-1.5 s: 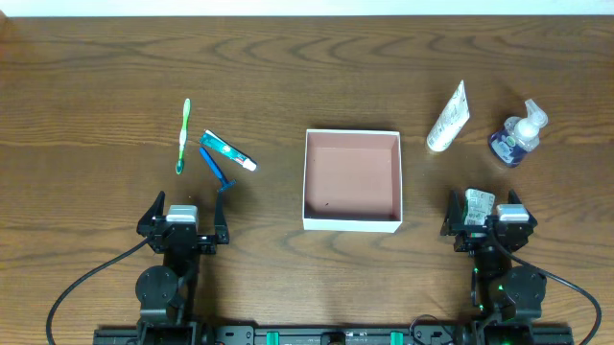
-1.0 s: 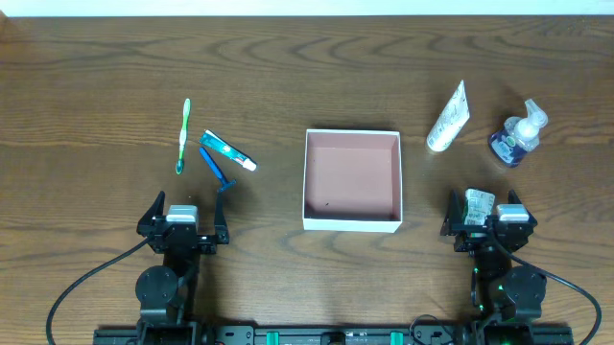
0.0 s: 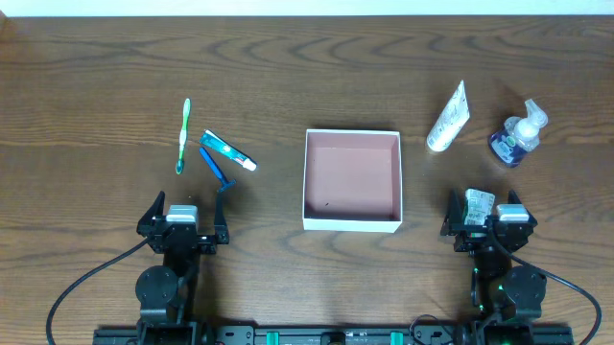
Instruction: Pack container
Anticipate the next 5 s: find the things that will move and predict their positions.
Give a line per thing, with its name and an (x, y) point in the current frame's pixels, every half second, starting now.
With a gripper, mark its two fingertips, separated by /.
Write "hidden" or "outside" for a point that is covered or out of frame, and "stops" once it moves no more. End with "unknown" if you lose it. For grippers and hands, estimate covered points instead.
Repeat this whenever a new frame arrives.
white cream tube: (449, 120) (449, 120) (449, 120) (449, 120) (449, 120) (449, 120) (450, 119) (453, 115) (458, 105) (430, 108) (351, 128)
robot's right gripper: (454, 192)/(507, 192) (454, 192)/(507, 192) (455, 192)/(507, 192) (453, 193)/(505, 194) (461, 148)/(518, 147) (440, 100)/(490, 97) (447, 106)/(475, 104) (460, 104)/(460, 104) (492, 88)/(492, 88) (425, 93)/(425, 93) (349, 112)/(349, 112)

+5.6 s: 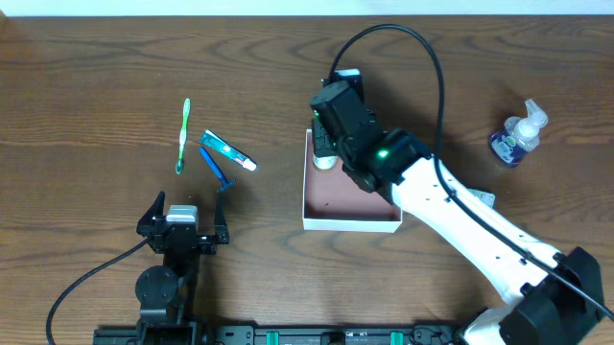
green and white soap packet: (478, 211) (478, 211) (478, 211) hidden hidden (478, 211) (478, 211) (478, 211) (474, 208) (467, 204) (460, 199)
robot's right gripper: (332, 119)/(332, 119) (328, 113)/(328, 113) (312, 110)/(340, 108) (326, 114)/(370, 110) (444, 165)/(497, 186) (458, 188)/(493, 216) (472, 198)/(507, 222) (467, 190)/(498, 211) (464, 194)/(491, 212) (472, 193)/(486, 203) (453, 183)/(468, 193)

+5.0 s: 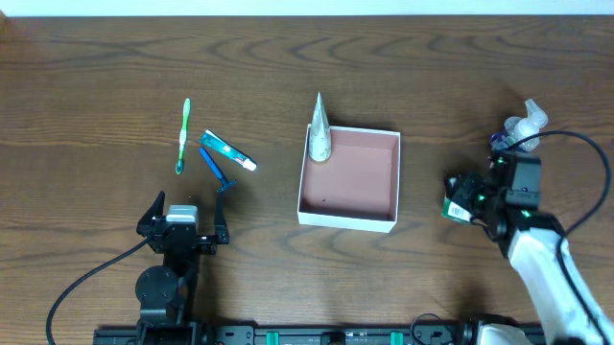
green and white soap packet: (460, 199) (431, 172) (366, 172) (341, 176) (333, 184) (330, 183) (326, 182) (319, 183) (322, 184) stops
robot's right gripper: (453, 183)/(468, 193) (424, 152)/(437, 157) (349, 153)/(363, 155) (333, 159)/(347, 163) (327, 166)/(341, 173) (327, 163)/(340, 170) (321, 164)/(334, 171) (318, 162)/(336, 172) (315, 160)/(335, 170) (338, 173)/(364, 180) (350, 190)/(379, 195)

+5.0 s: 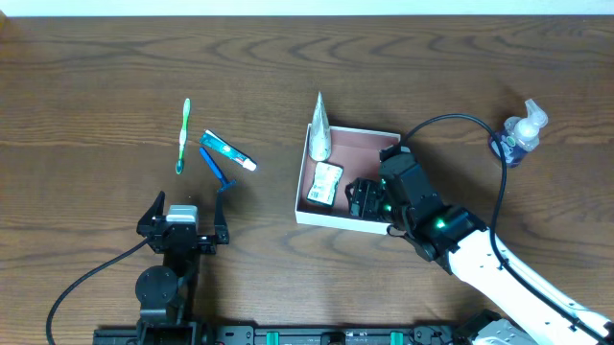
blue soap pump bottle: (517, 136) (517, 136) (517, 136) (517, 136) (516, 136) (515, 137) (514, 137) (484, 132) (444, 126) (405, 120) (376, 130)
robot's right gripper: (349, 189)/(378, 193) (361, 192)/(391, 199) (363, 179)/(395, 185) (446, 114)/(491, 129) (521, 98)/(575, 111) (505, 103)/(553, 111) (504, 114)/(536, 119) (515, 115)/(523, 117) (496, 94)/(503, 95) (424, 88)/(432, 88) (373, 110)/(382, 112)

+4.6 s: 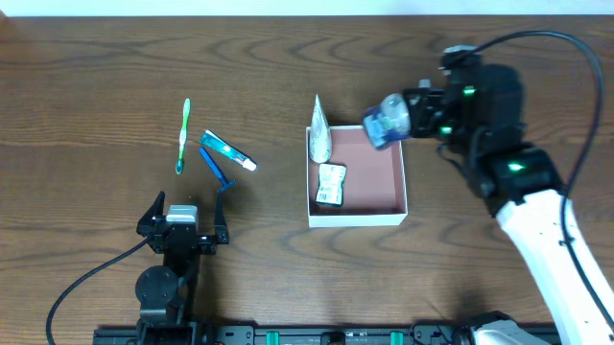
blue soap pump bottle: (394, 118) (369, 135) (361, 145) (362, 150) (363, 152) (363, 152) (362, 152) (360, 148) (357, 144) (353, 140) (352, 140)
robot's right gripper: (404, 93)/(412, 94) (373, 113)/(381, 115) (370, 118)/(378, 121) (361, 112)/(384, 120) (360, 109)/(382, 116) (389, 148)/(397, 151) (381, 161)/(393, 165) (375, 164)/(388, 168) (374, 155)/(387, 158) (377, 146)/(390, 150) (368, 154)/(383, 157)

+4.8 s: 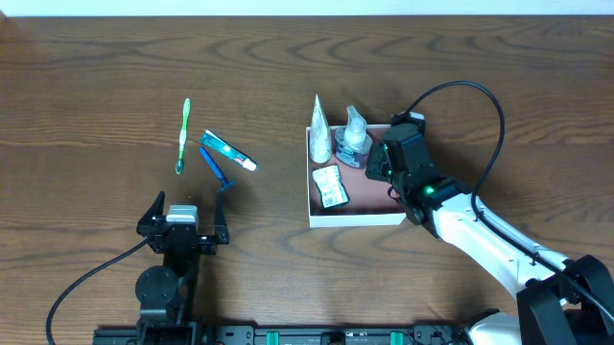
robot's left gripper: (166, 185)/(221, 191) (166, 185)/(221, 191) (166, 185)/(221, 191) (166, 185)/(221, 191) (166, 185)/(221, 191) (166, 185)/(221, 191) (166, 185)/(221, 191) (166, 181)/(222, 188) (172, 119)/(227, 132) (215, 114)/(257, 123) (210, 139)/(248, 122)
robot's right gripper: (374, 148)/(387, 151) (364, 160)/(379, 163) (356, 163)/(371, 165) (345, 166)/(360, 167) (345, 173)/(363, 174) (442, 145)/(489, 165) (540, 149)/(578, 189) (529, 155)/(568, 193) stops

